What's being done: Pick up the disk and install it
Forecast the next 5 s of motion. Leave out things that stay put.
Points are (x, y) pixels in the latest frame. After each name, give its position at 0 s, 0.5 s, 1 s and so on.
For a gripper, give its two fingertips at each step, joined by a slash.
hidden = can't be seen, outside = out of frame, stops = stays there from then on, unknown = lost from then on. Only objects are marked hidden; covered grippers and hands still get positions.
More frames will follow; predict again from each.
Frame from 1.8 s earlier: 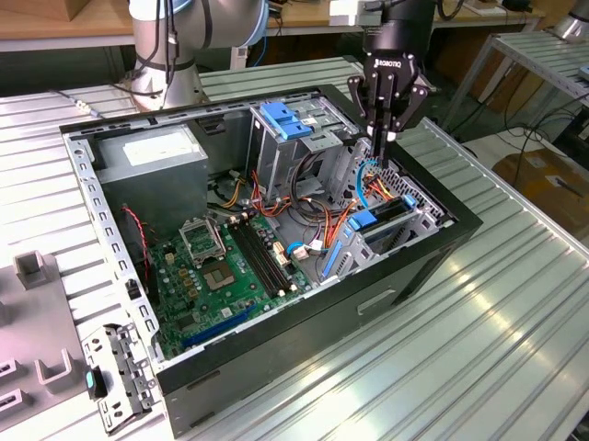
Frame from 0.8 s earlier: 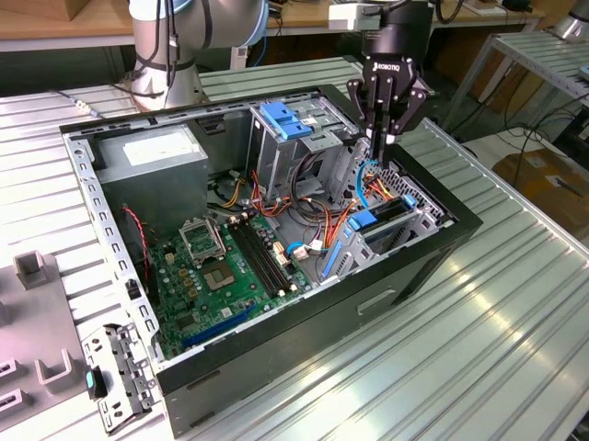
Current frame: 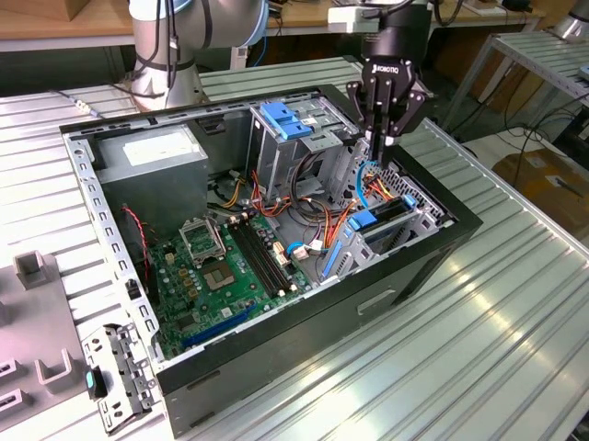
gripper: (378, 158)/(386, 160) (379, 159)/(384, 161) (380, 160)/(384, 162) (380, 166)/(383, 168) (379, 171)/(382, 172) (378, 171)/(381, 173) (378, 171)/(382, 173) (378, 172)/(382, 173) (381, 175)/(384, 176) (377, 176)/(380, 177) (368, 172)/(372, 174)

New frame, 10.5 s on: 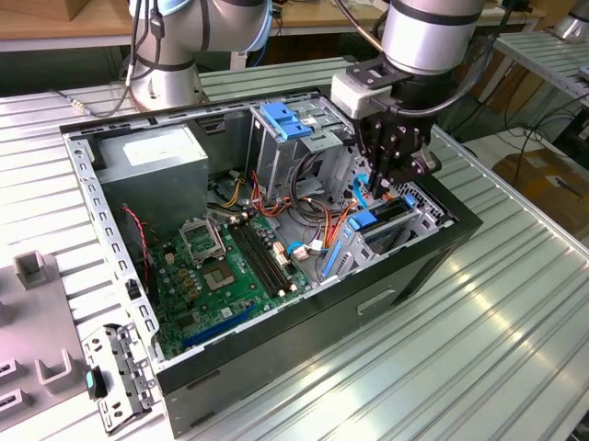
gripper: (377, 187)/(380, 190) (380, 192)/(383, 195) (381, 193)/(384, 196) (382, 195)/(385, 198) (383, 196)/(386, 199) (384, 197)/(387, 200) (383, 198)/(386, 201) (384, 202)/(387, 205) stops

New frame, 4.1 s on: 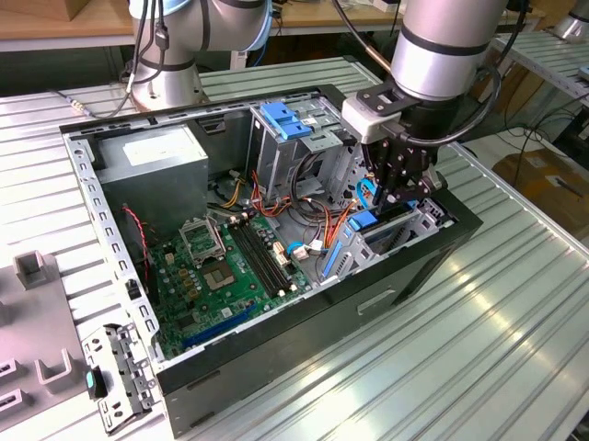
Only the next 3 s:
gripper: (384, 203)/(387, 206) (384, 203)/(387, 206) (381, 199)/(391, 209) (385, 193)/(395, 202) (386, 190)/(396, 199) (391, 194)/(391, 194) (391, 194)/(391, 194)

